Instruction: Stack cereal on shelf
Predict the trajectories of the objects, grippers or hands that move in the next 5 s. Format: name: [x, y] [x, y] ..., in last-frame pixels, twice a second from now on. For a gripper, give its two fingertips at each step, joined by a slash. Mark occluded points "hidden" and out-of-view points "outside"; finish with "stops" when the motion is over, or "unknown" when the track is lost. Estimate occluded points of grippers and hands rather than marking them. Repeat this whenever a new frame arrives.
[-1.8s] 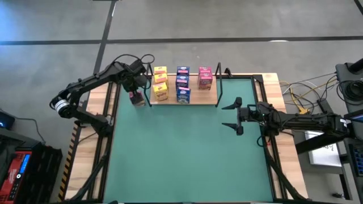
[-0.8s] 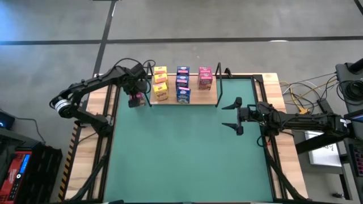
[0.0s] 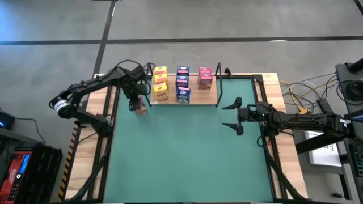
pink cereal box: [140, 106] [147, 117] [159, 120] [164, 122] [173, 124] [181, 123] [185, 119] [190, 117] stops
wooden shelf with black frame: [184, 89] [184, 89] [192, 91] stops
robot's left gripper: [138, 100]/[139, 104] [145, 111]/[146, 115] [156, 115]/[156, 118] [159, 117]/[159, 121] [169, 119]/[169, 123] [178, 119]/[178, 122] [183, 114]/[182, 118] [188, 113]/[187, 117] [188, 114]/[188, 118] [188, 112]/[187, 117] [187, 110]/[187, 118]

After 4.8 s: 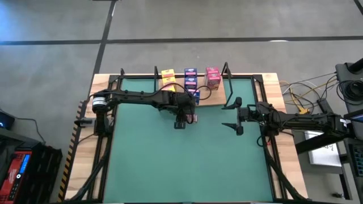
robot's left gripper: [188, 111]/[187, 117] [187, 108]/[186, 120] [177, 106]/[180, 119] [164, 107]/[174, 116] [158, 112]/[166, 117] [157, 108]/[162, 111] [155, 100]/[159, 102] [152, 93]/[157, 94] [153, 92]/[157, 93] stops

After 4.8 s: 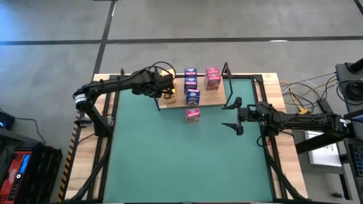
robot's left gripper: [154, 92]/[156, 92] [154, 92]/[156, 92] [153, 92]/[154, 92] [151, 92]/[153, 92] [149, 92]/[151, 92] [149, 90]/[150, 91] [149, 90]/[152, 90] [143, 94]/[148, 95] [134, 97]/[138, 97] [134, 94]/[138, 95] [135, 99]/[137, 101]

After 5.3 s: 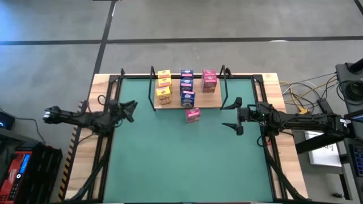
robot's right gripper: [222, 123]/[222, 109] [222, 123]/[222, 109] [222, 123]/[222, 109] [224, 120]/[223, 106] [220, 99]/[226, 90] [210, 98]/[218, 97] [209, 97]/[220, 93] [201, 106]/[212, 101] [192, 113]/[204, 109] [188, 117]/[201, 113] [187, 119]/[200, 115]

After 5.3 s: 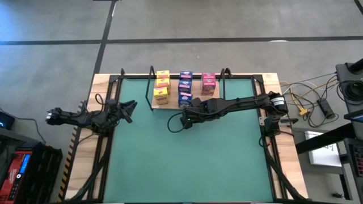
robot's right gripper: [187, 120]/[200, 114] [186, 117]/[199, 112] [185, 115]/[198, 110] [186, 114]/[198, 106] [190, 121]/[194, 107] [192, 118]/[195, 104] [192, 119]/[194, 106] [192, 120]/[194, 106] [191, 118]/[193, 107] [192, 116]/[193, 110] [193, 116]/[194, 111]

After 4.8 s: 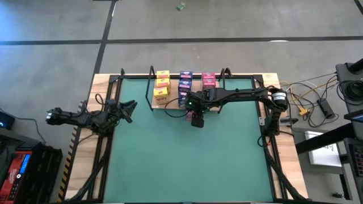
pink cereal box: [193, 115] [199, 112] [207, 104] [209, 100] stops
robot's right gripper: [192, 115]/[193, 110] [198, 116]/[199, 111] [207, 107]/[208, 102] [209, 102]/[210, 97] [208, 102]/[210, 97] [208, 104]/[210, 96] [209, 103]/[212, 92] [213, 98]/[220, 85] [219, 97]/[230, 87] [217, 99]/[226, 88] [215, 106]/[222, 94]

